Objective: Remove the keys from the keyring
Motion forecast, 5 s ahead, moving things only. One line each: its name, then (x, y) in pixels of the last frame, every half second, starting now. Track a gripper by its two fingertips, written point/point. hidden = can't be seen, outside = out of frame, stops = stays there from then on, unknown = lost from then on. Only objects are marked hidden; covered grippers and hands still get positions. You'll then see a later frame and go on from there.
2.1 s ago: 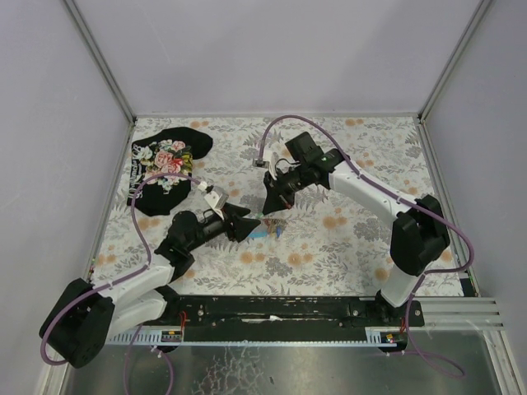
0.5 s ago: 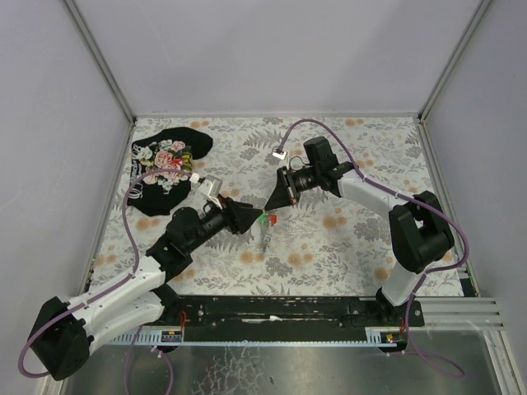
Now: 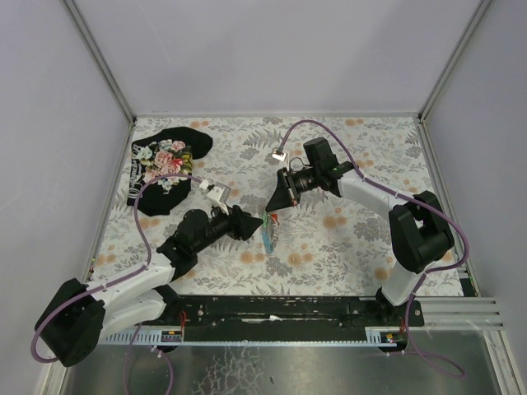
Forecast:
robot's left gripper: (253, 216)/(264, 221) (255, 215)/(266, 220) (259, 215)/(269, 221) (256, 212)/(264, 215) (257, 212)/(265, 218) (257, 211)/(265, 216) (259, 210)/(267, 215) (258, 210)/(265, 216) (258, 210)/(266, 216) (258, 209)/(266, 215) (263, 209)/(266, 211)

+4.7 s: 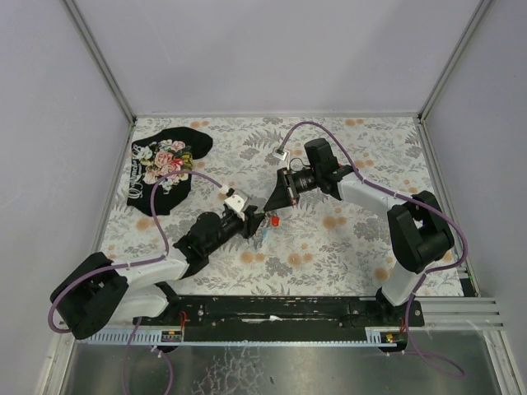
keyring with blue handle and coloured key tags: (263, 229) (264, 229) (263, 230) (260, 230) (257, 230) (256, 228) (260, 224) (263, 220) (266, 216) (268, 214) (258, 227)
robot's left gripper: (260, 209)/(267, 214) (265, 212)/(265, 212) (262, 215)/(263, 215) (260, 216)/(260, 216) (257, 217)/(257, 217) (258, 215)/(258, 215) (259, 211)/(260, 211) (257, 208)/(258, 208) (256, 204)/(256, 205) (257, 205)/(257, 205) (255, 208)/(255, 209)
robot's right gripper: (264, 209)/(264, 209) (264, 208)/(264, 208) (264, 209)/(264, 209) (266, 212)/(266, 211) (268, 216)/(268, 213) (269, 216)/(264, 199) (265, 225)/(259, 211) (266, 216)/(264, 210) (273, 207)/(272, 201) (277, 205)/(276, 199) (287, 221)/(281, 200)

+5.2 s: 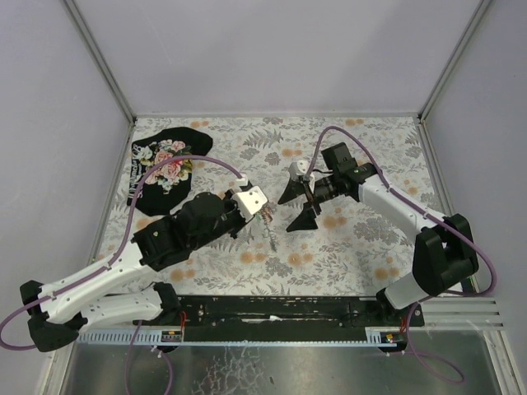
keyring with blue handle and coloured key tags: (268, 225) (269, 224) (269, 222) (269, 220) (269, 214) (268, 209) hidden (279, 200) (277, 200) (274, 200) (273, 207)
robot's left gripper: (256, 210)/(256, 210) (261, 209)/(261, 209) (266, 207)/(267, 207) (271, 200)/(272, 201) (270, 199)/(270, 200) (255, 189)/(255, 190) (252, 183)/(252, 184) (256, 190)/(256, 190) (251, 205)/(251, 206) (257, 209)/(257, 210) (263, 209)/(263, 209)
robot's right gripper: (286, 228)/(279, 204) (284, 213)/(275, 185) (286, 217)/(276, 189) (286, 221)/(275, 196) (279, 218)/(277, 212) (287, 200)/(286, 197) (291, 194)/(291, 190) (293, 193)/(294, 190) (287, 197)/(287, 194) (287, 198)/(287, 195) (286, 202)/(286, 197)

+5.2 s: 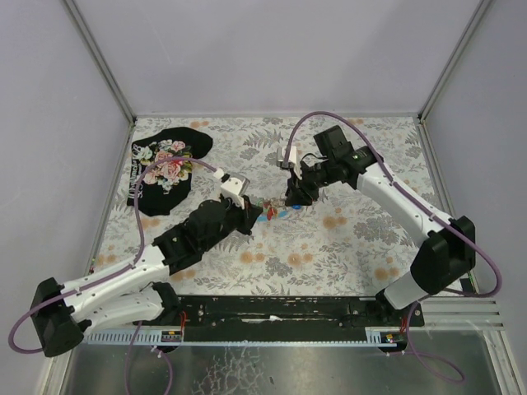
keyring with blue handle and coloured key tags: (273, 210) (273, 219) (262, 217) (259, 232) (255, 233) (255, 234) (256, 235) (259, 239) (262, 241) (265, 241) (267, 243)
robot's left gripper: (263, 209)/(263, 209) (267, 215)/(267, 215) (268, 219)/(268, 219) (272, 215)/(272, 215) (272, 218)/(272, 217) (275, 219)/(275, 218) (274, 219)/(275, 218) (271, 223)/(274, 217) (260, 220)/(265, 218) (268, 226)/(269, 226) (278, 233)/(279, 234)
robot's right gripper: (286, 204)/(286, 196) (288, 208)/(288, 199) (281, 221)/(281, 213) (277, 224)/(279, 206) (277, 228)/(278, 212) (274, 223)/(274, 214) (274, 220)/(275, 217) (276, 217)/(276, 217) (278, 222)/(278, 222) (283, 223)/(283, 223) (287, 221)/(287, 221)

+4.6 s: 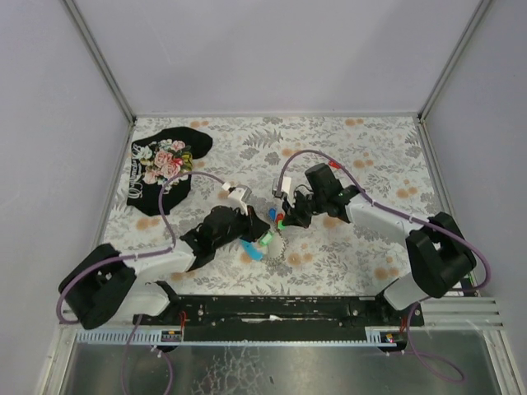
robot's left gripper: (269, 226)/(271, 226) (278, 233)/(280, 234) (281, 228)/(284, 229) (280, 230)/(282, 233) (282, 232)/(282, 233) (278, 237)/(279, 238) (279, 234)/(281, 235) (279, 235)/(281, 236) (281, 235)/(283, 237) (282, 233)/(284, 235) (283, 232)/(284, 233)

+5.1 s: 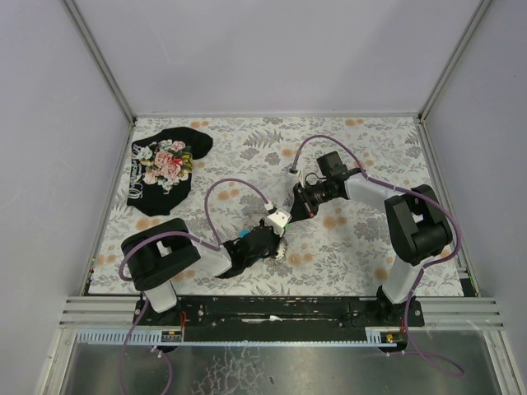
keyring with blue handle and coloured key tags: (265, 241) (267, 243) (267, 248) (271, 250) (275, 250) (276, 249) (275, 249) (270, 249) stops
robot's left gripper: (283, 232)/(283, 232) (280, 232)/(281, 232) (280, 233)/(281, 233) (282, 238)/(282, 238) (285, 234)/(285, 235) (283, 232)/(284, 232) (282, 234)/(282, 234) (279, 236)/(281, 238) (270, 234)/(273, 239) (272, 238)/(274, 242) (275, 236)/(277, 239)
robot's right gripper: (288, 220)/(288, 220) (290, 219)/(290, 219) (293, 220)/(293, 209) (295, 234)/(289, 219) (286, 233)/(283, 224) (282, 231)/(282, 228) (281, 231)/(280, 230) (280, 233)/(280, 233) stops

